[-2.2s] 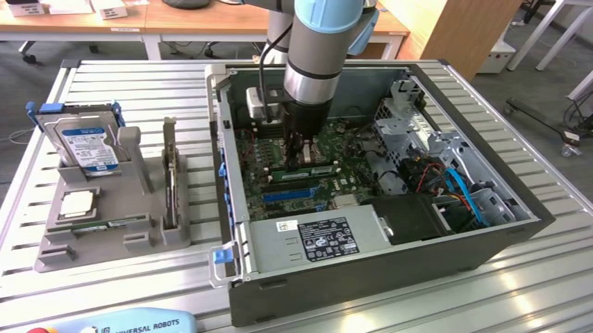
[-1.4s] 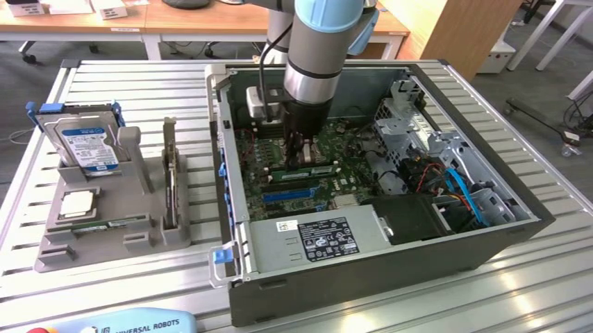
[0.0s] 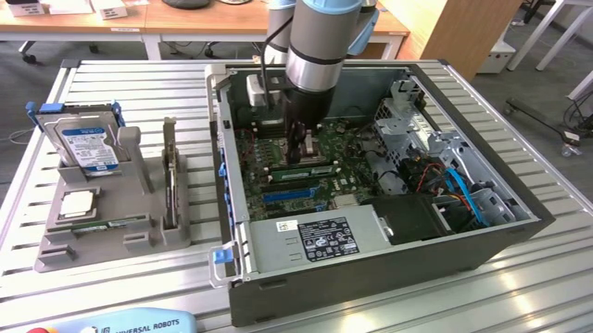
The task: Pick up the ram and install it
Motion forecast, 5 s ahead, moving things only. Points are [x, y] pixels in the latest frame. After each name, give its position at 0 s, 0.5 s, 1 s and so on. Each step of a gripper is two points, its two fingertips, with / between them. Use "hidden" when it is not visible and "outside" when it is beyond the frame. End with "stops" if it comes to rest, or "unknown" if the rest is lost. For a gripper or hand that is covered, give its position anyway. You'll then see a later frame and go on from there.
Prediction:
gripper: [292, 162]/[292, 162] [292, 160]/[292, 160] [292, 159]/[292, 159] [293, 158]/[293, 159] [298, 158]/[298, 158] [304, 157]/[304, 157] [310, 157]/[310, 157] stops

